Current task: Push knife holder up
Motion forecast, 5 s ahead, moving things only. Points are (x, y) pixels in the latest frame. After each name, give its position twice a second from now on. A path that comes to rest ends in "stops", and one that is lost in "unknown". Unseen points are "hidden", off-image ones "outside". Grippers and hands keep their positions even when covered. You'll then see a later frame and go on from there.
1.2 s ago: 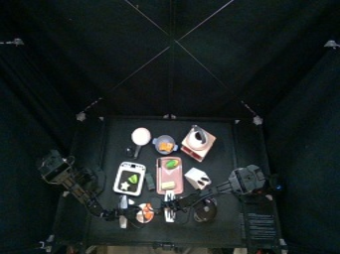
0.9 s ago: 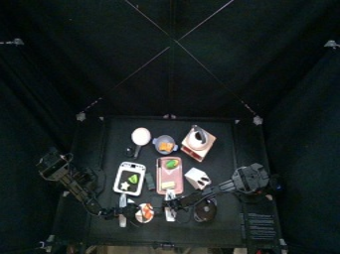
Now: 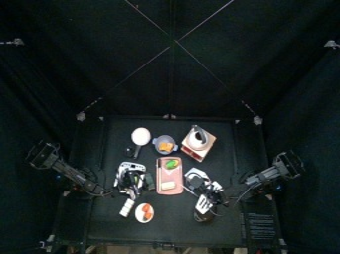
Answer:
black-handled toy knife: (193, 192) (220, 186) (219, 186) (217, 188) (215, 188) (213, 181) (217, 176) (219, 176) (217, 178) (214, 179) (211, 177)
robot's left gripper: (145, 180) (158, 173) (173, 168) (175, 169) (177, 170) (177, 170) stops
robot's right gripper: (200, 199) (227, 192) (225, 193) (223, 193) (222, 194) (220, 186) (222, 181) (227, 178) (225, 184) stops

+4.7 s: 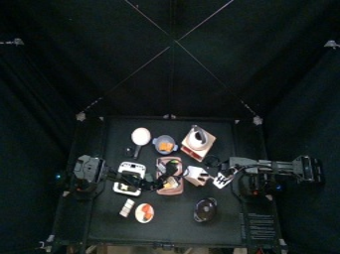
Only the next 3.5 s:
white knife holder block: (196, 176) (196, 175) (196, 174) (195, 170) stops
black-handled toy knife: (213, 178) (210, 176) (208, 174) (205, 171) stops
robot's right gripper: (222, 182) (223, 181) (220, 179) (217, 177) (212, 173) (211, 170) (220, 170) (223, 179)

